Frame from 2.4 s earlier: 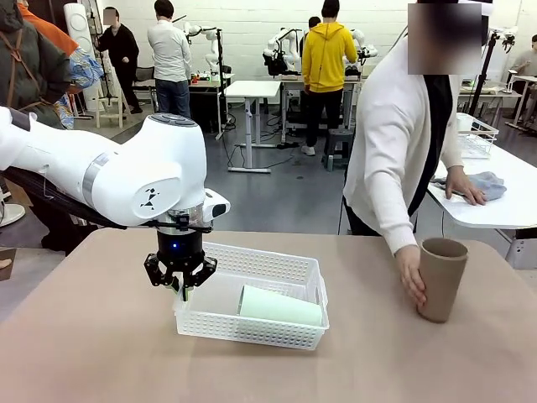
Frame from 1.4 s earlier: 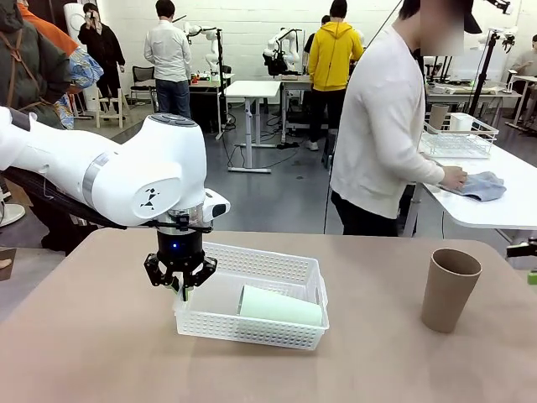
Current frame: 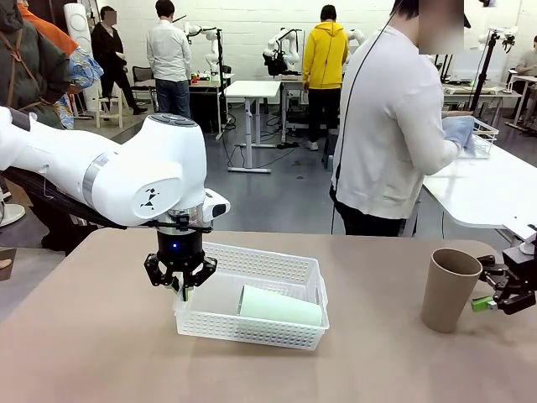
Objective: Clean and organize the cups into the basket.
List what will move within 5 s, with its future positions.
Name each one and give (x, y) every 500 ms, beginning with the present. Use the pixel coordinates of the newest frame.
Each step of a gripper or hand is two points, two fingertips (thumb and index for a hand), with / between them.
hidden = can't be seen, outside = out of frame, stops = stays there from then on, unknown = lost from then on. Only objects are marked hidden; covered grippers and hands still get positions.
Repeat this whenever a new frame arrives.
brown cup: (450, 290) (450, 290) (450, 290) (453, 285) (458, 275) (482, 225) (476, 219) (442, 213) (360, 231) (317, 229) (292, 232)
blue cloth: (457, 134) (463, 132) (467, 133) (466, 144) (470, 150) (466, 155) (457, 146) (456, 141) hidden (453, 149) (450, 151)
hand on the left: (461, 125)/(470, 128) (466, 123)/(475, 124) (470, 122)/(481, 123) (473, 127)/(484, 130) (477, 128)/(489, 133) (477, 134)/(488, 143) (463, 123)/(474, 132) (460, 123)/(471, 130) outside (458, 126)/(467, 132) (459, 131)/(467, 133)
hand on the right: (458, 116)/(472, 113) outside outside outside (451, 127)/(478, 121) (451, 134)/(470, 125) (446, 124)/(461, 120) (444, 122)/(457, 118) outside outside outside
robot's right gripper: (451, 281)/(471, 305) (439, 285)/(460, 309) (429, 292)/(452, 316) (426, 295)/(446, 316) (434, 281)/(453, 300) (452, 229)/(474, 246) (452, 229)/(474, 246) (434, 226)/(453, 244) (353, 240)/(360, 258) (325, 239)/(326, 255) (302, 235)/(301, 251)

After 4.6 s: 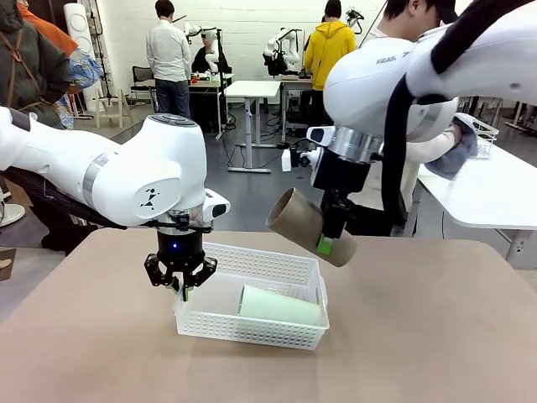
brown cup: (310, 228) (288, 233) (282, 254) (279, 271) (277, 285) stops
brown cup: hidden hidden hidden hidden hidden hidden hidden (477, 108) (476, 121) (469, 134) (460, 141)
blue cloth: (453, 149) (449, 151) (452, 158) hidden hidden hidden (467, 144) (468, 136) (467, 150) (469, 170) (474, 184)
hand on the left: (458, 126)/(467, 132) (460, 132)/(467, 133) outside outside outside outside outside (481, 114)/(497, 120) (475, 136)/(488, 144) (467, 149)/(477, 156) (461, 148)/(469, 150)
hand on the right: outside outside outside outside outside outside outside (462, 109)/(474, 102) (462, 121)/(475, 112) (459, 128)/(468, 126) (452, 127)/(456, 138)
robot's right gripper: (320, 235)/(320, 251) (297, 238)/(296, 254) (291, 257)/(290, 272) (289, 273)/(290, 290) (289, 271)/(291, 289) (294, 239)/(303, 258) (399, 207)/(429, 236) (487, 236)/(518, 266) (493, 260)/(520, 289) stops

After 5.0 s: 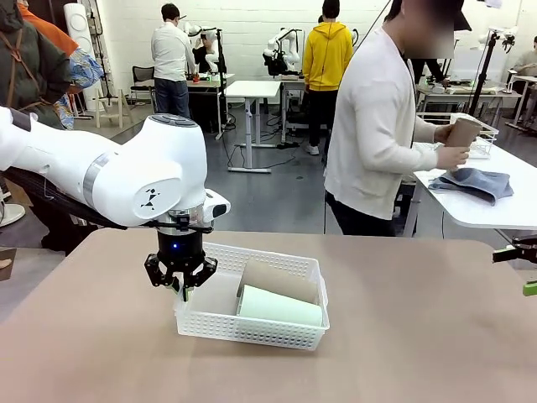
brown cup: (460, 141) (443, 238) (442, 286) (442, 286) (442, 286) (438, 285) (438, 285) (437, 285) (447, 271) (472, 236) (498, 201)
blue cloth: (474, 184) (474, 184) (475, 186) (478, 186) (473, 181) (472, 172) (506, 149) (479, 166) (461, 176) (459, 175) (457, 174)
hand on the left: (461, 148)/(469, 150) (428, 233)/(434, 254) (425, 277)/(422, 307) (468, 192)/(477, 201) (456, 155)/(460, 161) (474, 123)/(479, 129) (535, 98)/(535, 104) (505, 142)/(507, 149) (485, 167)/(488, 174) (484, 161)/(487, 169) (483, 156)/(486, 164)
hand on the right: (452, 127)/(456, 138) (449, 154)/(468, 164) (449, 178)/(467, 178) (447, 174)/(467, 171) (445, 157)/(456, 157) (446, 150)/(457, 151) (487, 95)/(501, 96) (456, 124)/(467, 125) (435, 142)/(446, 144) (433, 146)/(442, 148) (431, 150)/(438, 152)
robot's right gripper: (493, 258)/(520, 287) (493, 258)/(520, 287) (493, 258)/(520, 287) (483, 271)/(510, 299) (461, 293)/(486, 321) (446, 289)/(470, 315) (434, 286)/(456, 309) (419, 286)/(442, 309) (415, 296)/(421, 303) (424, 278)/(442, 297) (464, 214)/(489, 229)

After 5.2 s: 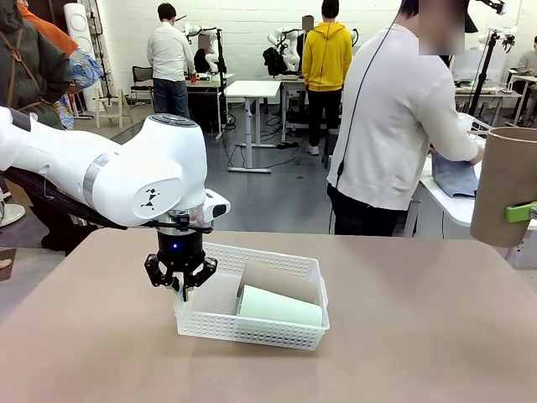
brown cup: (508, 186) (508, 187) (478, 159) (388, 193) (297, 228) (290, 244) (284, 262) (284, 268) (284, 274) stops
blue cloth: (456, 174) (459, 185) hidden hidden (468, 186) stops
hand on the left: (482, 154)/(486, 162) outside outside outside (486, 201)/(499, 211) stops
hand on the right: (430, 151)/(436, 154) (441, 182)/(450, 187) outside outside (435, 166)/(443, 165) (439, 168)/(448, 166) (444, 170)/(455, 169) stops
robot's right gripper: (473, 197)/(499, 213) (473, 198)/(500, 214) (440, 175)/(464, 196) (330, 201)/(343, 219) (302, 240)/(308, 253) (290, 249)/(290, 265) (290, 267)/(290, 285) (288, 273)/(288, 293) (287, 266)/(288, 287) (311, 187)/(316, 213) (438, 167)/(464, 201)

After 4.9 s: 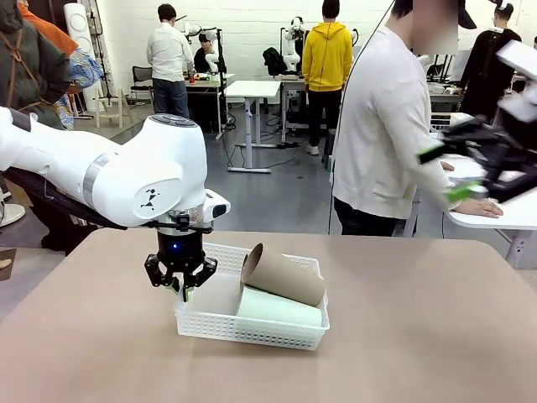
brown cup: (279, 285) (279, 285) (279, 285) (279, 285) (279, 285) (279, 285) (279, 285) (279, 285) (258, 282) (237, 280) (216, 277)
brown cup: (284, 275) (284, 275) (284, 275) (284, 275) (284, 275) (284, 275) (284, 275) (284, 275) (262, 273) (239, 271) (216, 269)
mint green cup: (279, 310) (279, 310) (279, 310) (279, 310) (279, 310) (279, 310) (279, 310) (279, 310) (255, 308) (232, 307) (209, 306)
white plastic basket: (251, 296) (251, 296) (251, 296) (251, 296) (251, 296) (251, 296) (251, 296) (251, 296) (230, 295) (208, 294) (187, 292)
robot's left gripper: (185, 298)/(182, 298) (185, 298)/(182, 298) (185, 298)/(182, 298) (185, 298)/(182, 298) (185, 298)/(182, 298) (185, 298)/(182, 298) (185, 298)/(182, 298) (185, 298)/(182, 298) (185, 298)/(182, 298) (185, 298)/(182, 298) (131, 301)/(129, 300)
robot's right gripper: (409, 159)/(432, 192) (486, 200)/(515, 232) (485, 203)/(515, 235) (486, 203)/(515, 235) (486, 203)/(515, 235) (513, 216)/outside outside outside outside stops

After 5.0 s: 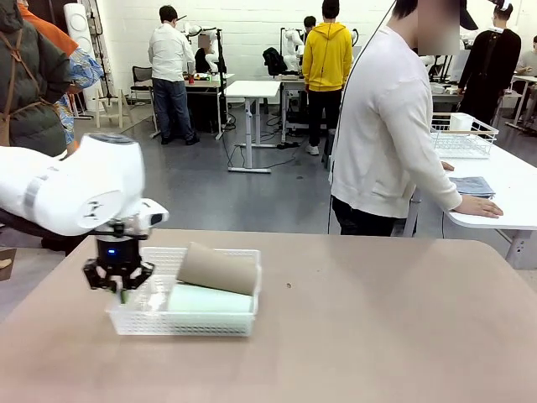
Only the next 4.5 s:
brown cup: (216, 277) (185, 274) (155, 270) (149, 269) stops
brown cup: (216, 269) (185, 266) (154, 262) (148, 261) stops
mint green cup: (209, 306) (176, 301) (143, 297) (136, 297) stops
white plastic basket: (187, 292) (156, 288) (125, 285) (119, 284) stops
robot's left gripper: (131, 301)/(129, 300) (70, 291)/(67, 290) (63, 292)/(39, 290) (62, 291)/(39, 288) (70, 289)/(29, 283) (69, 287)/(25, 282) (38, 228)/outside (31, 223)/outside (33, 224)/outside (18, 199)/outside

